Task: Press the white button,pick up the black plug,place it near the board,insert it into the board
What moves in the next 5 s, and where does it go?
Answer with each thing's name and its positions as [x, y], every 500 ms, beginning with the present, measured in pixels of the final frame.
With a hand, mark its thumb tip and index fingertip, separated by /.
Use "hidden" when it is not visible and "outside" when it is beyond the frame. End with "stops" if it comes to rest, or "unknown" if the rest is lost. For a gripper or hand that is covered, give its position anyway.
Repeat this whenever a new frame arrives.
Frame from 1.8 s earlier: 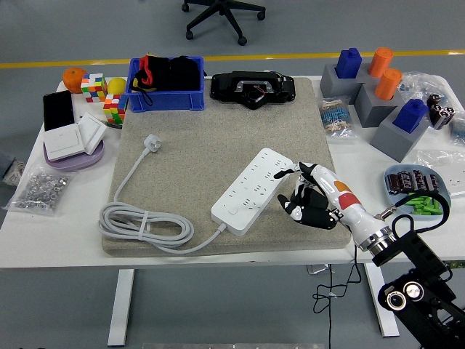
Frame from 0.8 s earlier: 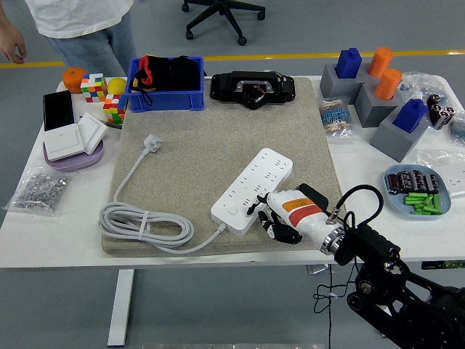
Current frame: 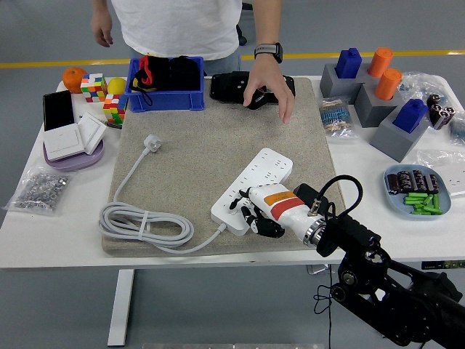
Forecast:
five-fingered robot hand: [243, 208]/[230, 208] [246, 208]/[234, 210] [247, 210]/[234, 211] [256, 192]/[242, 189] [268, 182]/[258, 167] [288, 200]/[298, 153] [297, 208]/[313, 164] [300, 214]/[314, 172] [298, 215]/[307, 176] [299, 212]/[303, 182] [302, 209]/[304, 186]
human hand on the left: [112, 43]/[108, 47] [155, 25]/[151, 30] [151, 32]/[147, 36] [154, 35]/[151, 40] [157, 38]/[154, 43] stops
human hand on the right: [246, 105]/[282, 119] [254, 154]/[293, 174] stops

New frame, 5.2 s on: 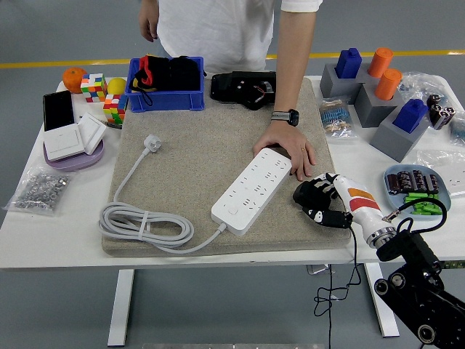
black power adapter plug: [312, 197] [307, 186] [291, 176] [274, 173] [274, 169] [277, 170] [278, 172] stops
five-fingered robot hand: [303, 209]/[305, 185] [298, 198]/[302, 174] [281, 188]/[286, 162] [265, 186]/[270, 159] [266, 182]/[270, 154] [269, 182]/[273, 155] [270, 184]/[274, 157] [272, 184]/[276, 158] stops

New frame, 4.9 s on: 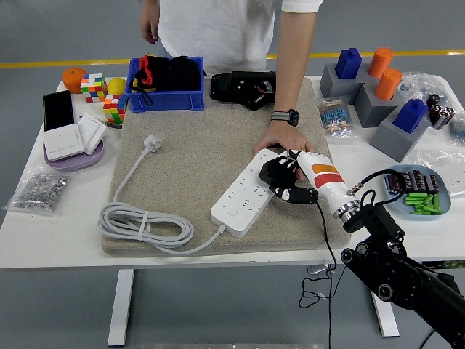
five-fingered robot hand: [270, 187]/[275, 160] [275, 190]/[278, 161] [274, 190]/[275, 162] [275, 190]/[275, 162] [275, 190]/[275, 161] [275, 191]/[274, 159] [273, 191]/[272, 156] [267, 193]/[267, 154] [255, 185]/[263, 141] [278, 188]/[291, 142] [272, 205]/[279, 162]

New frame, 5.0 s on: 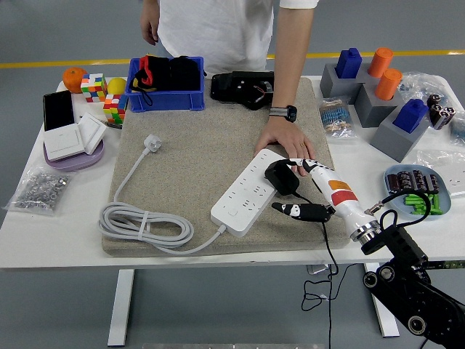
five-fingered robot hand: [272, 205]/[279, 162] [268, 211]/[275, 168] [265, 208]/[272, 165] [254, 208]/[260, 166] [252, 208]/[257, 167] [251, 206]/[256, 165] [251, 195]/[256, 152] [276, 185]/[287, 144] [340, 188]/[358, 154] [378, 187]/[402, 159] [407, 187]/[432, 162]
human hand on the left: [158, 40]/[155, 45] [158, 40]/[154, 45] [157, 40]/[153, 45] [158, 41]/[154, 46] [159, 41]/[155, 46] [159, 41]/[156, 46] [154, 41]/[150, 46] [115, 37]/[113, 42] [39, 25]/[35, 32] outside outside
human hand on the right: [255, 155]/[294, 172] [255, 155]/[294, 167] [255, 154]/[294, 165] [255, 154]/[294, 164] [256, 154]/[295, 165] [256, 154]/[295, 165] [257, 147]/[295, 159] [241, 96]/[269, 110] [149, 7]/[158, 16] outside outside

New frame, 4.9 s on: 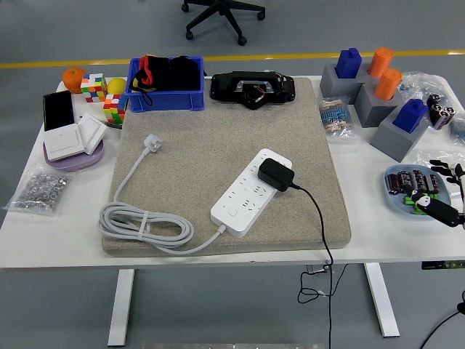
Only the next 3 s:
five-fingered robot hand: [404, 188]/[429, 161] [418, 186]/[443, 163] [427, 189]/[452, 170] [436, 192]/[460, 176] [441, 193]/[464, 178] [439, 195]/[462, 179] [437, 196]/[458, 180]

